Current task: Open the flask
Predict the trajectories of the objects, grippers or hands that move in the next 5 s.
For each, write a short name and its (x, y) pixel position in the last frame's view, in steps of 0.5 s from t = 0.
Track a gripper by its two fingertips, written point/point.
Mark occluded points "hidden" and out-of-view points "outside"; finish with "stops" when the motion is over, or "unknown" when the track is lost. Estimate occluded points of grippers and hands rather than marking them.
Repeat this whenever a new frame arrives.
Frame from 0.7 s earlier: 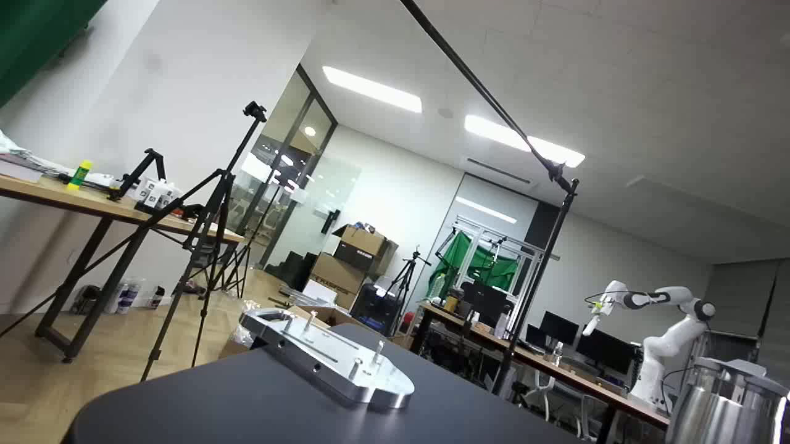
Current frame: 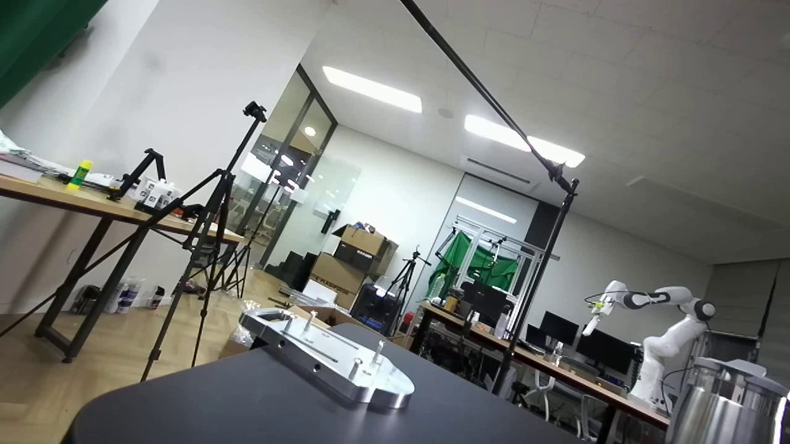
gripper: outside outside outside outside outside outside outside (775, 351)/(775, 350) (779, 374)/(778, 374) (782, 389)/(781, 389) outside

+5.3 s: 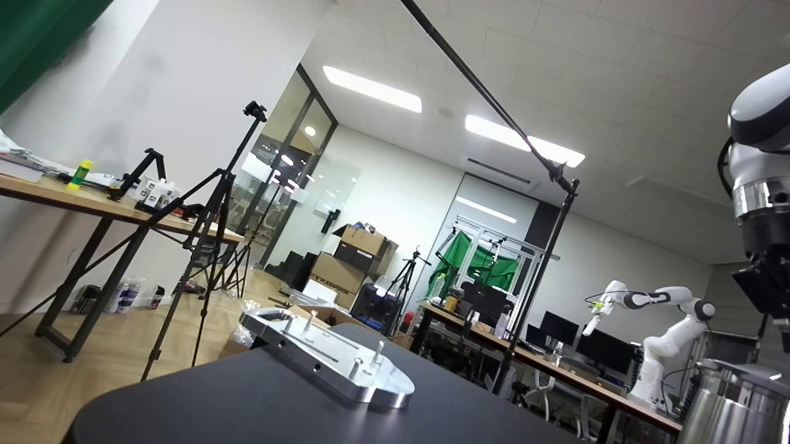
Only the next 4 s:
gripper: outside (774, 354)/(773, 354) (775, 365)/(774, 365) (774, 367)/(773, 367) (773, 377)/(773, 377) (776, 386)/(776, 386) (778, 374)/(777, 374) outside outside

